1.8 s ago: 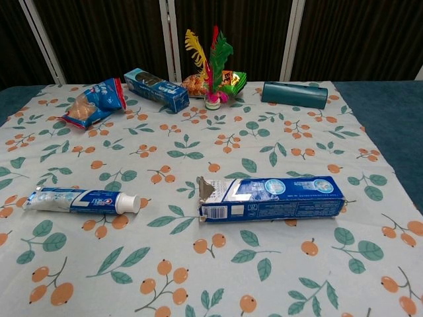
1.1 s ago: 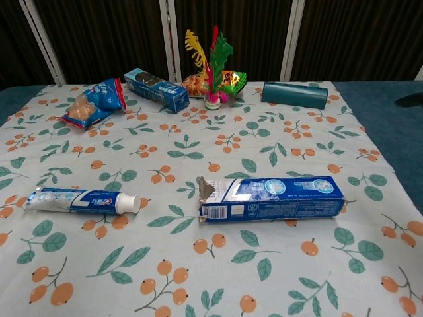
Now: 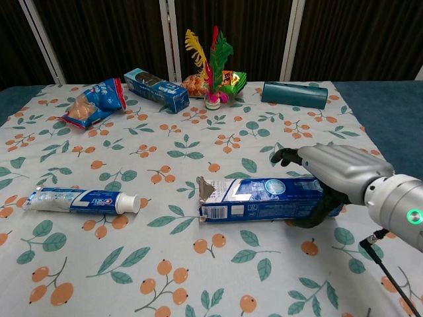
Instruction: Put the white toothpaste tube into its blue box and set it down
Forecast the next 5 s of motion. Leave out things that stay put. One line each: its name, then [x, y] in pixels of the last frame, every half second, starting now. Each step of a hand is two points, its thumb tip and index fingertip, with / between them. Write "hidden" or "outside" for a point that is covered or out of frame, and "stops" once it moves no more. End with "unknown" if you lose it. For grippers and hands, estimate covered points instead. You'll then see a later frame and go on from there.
blue toothpaste box: [271, 199] [278, 201] [313, 179] [342, 154] [359, 140] [361, 138] [362, 139] [362, 134] [358, 134] [344, 128] [327, 120]
white and blue toothpaste tube: [83, 201] [83, 201] [83, 201] [83, 201] [83, 201] [83, 201] [81, 201] [78, 184] [102, 86] [138, 42] [175, 14]
left robot hand: outside outside outside outside [20, 211]/[48, 175] [48, 213]/[72, 182] [59, 213]/[77, 186] [66, 191]/[73, 171] [88, 92]/[95, 71] [120, 48]/[128, 26] [153, 20]/[163, 0]
right robot hand: [293, 223]/[272, 161] [291, 216]/[280, 177] [323, 192]/[316, 151] [356, 168]/[350, 123] [376, 156]/[372, 107] [378, 153]/[374, 104] [378, 153]/[374, 105] [379, 149]/[376, 100] [375, 149]/[372, 99] [359, 142]/[360, 88] [340, 133]/[346, 74]

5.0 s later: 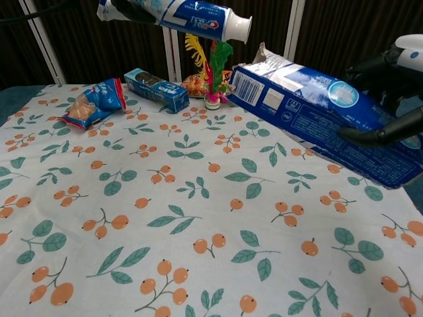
blue toothpaste box: [327, 120] [331, 115] [333, 110] [339, 79] [354, 35] [373, 15] [392, 13] [405, 13] hidden hidden hidden
white and blue toothpaste tube: [175, 14] [189, 36] [204, 38] [238, 18] hidden hidden hidden hidden hidden hidden hidden
left robot hand: [153, 20]/[163, 0] [166, 39]/[175, 15] [181, 41]/[190, 17] [216, 23]/[221, 1] outside outside outside outside outside outside outside
right robot hand: [340, 133]/[346, 74] [344, 127]/[353, 67] [345, 122]/[356, 62] [346, 94]/[364, 33] [357, 38]/[381, 0] [374, 2]/[400, 0] [385, 0]/[410, 0] outside outside outside outside

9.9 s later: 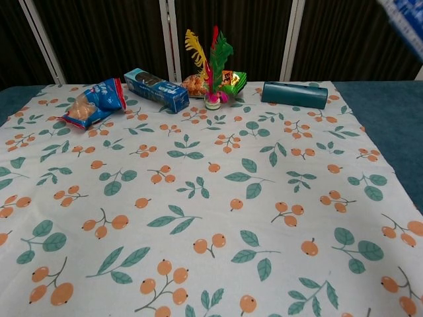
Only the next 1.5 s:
blue toothpaste box: [413, 13] [342, 118] [310, 197] [299, 223]
right robot hand: outside [354, 112]/[343, 83] [316, 190]/[306, 151] [307, 215]/[297, 163]

